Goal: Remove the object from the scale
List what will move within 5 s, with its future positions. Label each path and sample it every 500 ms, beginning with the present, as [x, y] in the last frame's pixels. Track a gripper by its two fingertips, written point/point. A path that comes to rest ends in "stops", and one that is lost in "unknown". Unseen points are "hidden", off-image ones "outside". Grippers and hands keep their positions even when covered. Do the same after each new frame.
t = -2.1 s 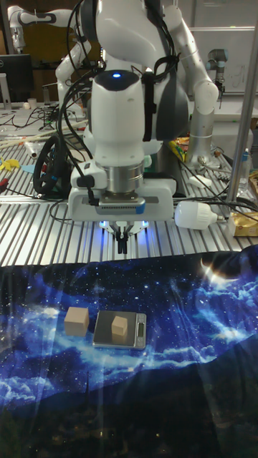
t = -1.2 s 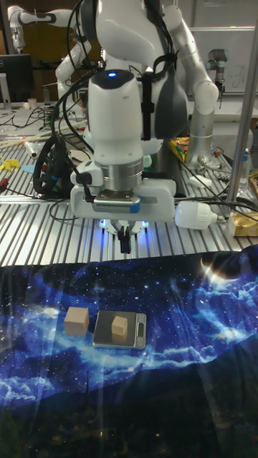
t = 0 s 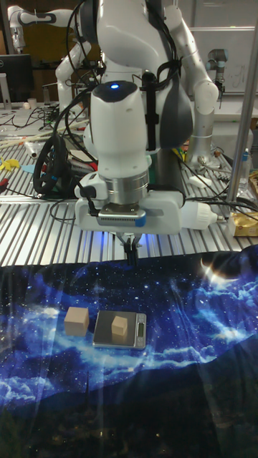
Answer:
robot gripper: [130, 265]/[135, 265] [131, 266]/[136, 267] [133, 268]/[137, 268] [133, 269]/[138, 269] [131, 270]/[136, 271] [129, 271]/[134, 272] [128, 274]/[133, 275] [128, 281]/[132, 282] [128, 291]/[132, 291] [129, 305]/[133, 305] [128, 312]/[133, 313]

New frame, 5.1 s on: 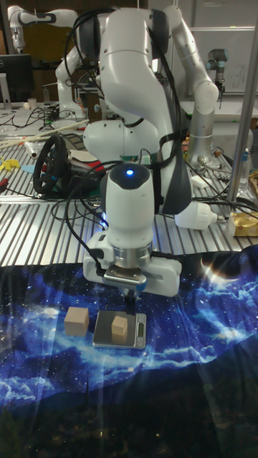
robot gripper: [128, 314]/[133, 314] [128, 318]/[133, 319] [128, 318]/[132, 319] [128, 318]/[132, 319] [125, 317]/[130, 318] [122, 316]/[127, 317] [120, 317]/[124, 318] [118, 320]/[122, 321] [115, 320]/[123, 322] [110, 319]/[127, 324] [106, 318]/[132, 325]

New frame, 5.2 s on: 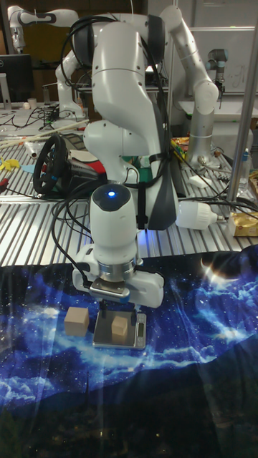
small wooden cube: [120, 326] [120, 326] [120, 326] [120, 326] [120, 326] [120, 326] [120, 326] [120, 326] [121, 327] [119, 321] [118, 315]
robot gripper: [104, 318]/[133, 325] [101, 317]/[136, 326] [101, 318]/[137, 327] [101, 319]/[138, 329] [102, 321]/[138, 331] [102, 322]/[139, 333] [103, 323]/[138, 332] [108, 324]/[133, 331] [114, 326]/[127, 330] [113, 320]/[127, 324] [111, 315]/[126, 319]

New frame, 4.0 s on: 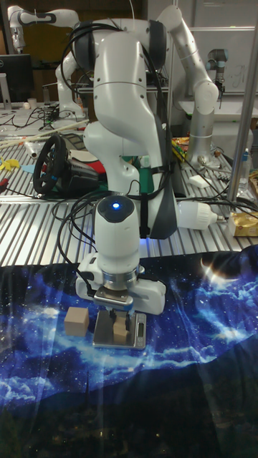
small wooden cube: [121, 327] [119, 321] [118, 315] [118, 314] [118, 324] [119, 334] [117, 346] [117, 354] [117, 358] [117, 361] [117, 362]
robot gripper: [114, 326]/[127, 330] [113, 320]/[127, 324] [111, 315]/[126, 319] [110, 314]/[126, 318] [111, 324]/[126, 328] [111, 334]/[127, 339] [109, 345]/[126, 350] [108, 353]/[125, 358] [108, 358]/[125, 363] [107, 361]/[126, 367] [103, 359]/[131, 368]

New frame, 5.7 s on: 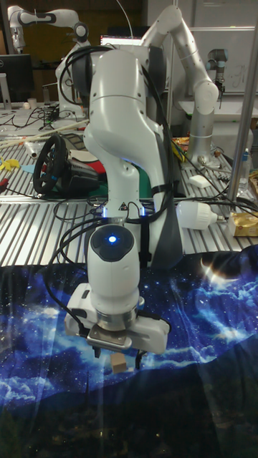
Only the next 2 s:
robot gripper: [97, 357]/[137, 369] [100, 340]/[141, 351] [101, 326]/[141, 336] [103, 313]/[143, 321] [107, 302]/[146, 308]

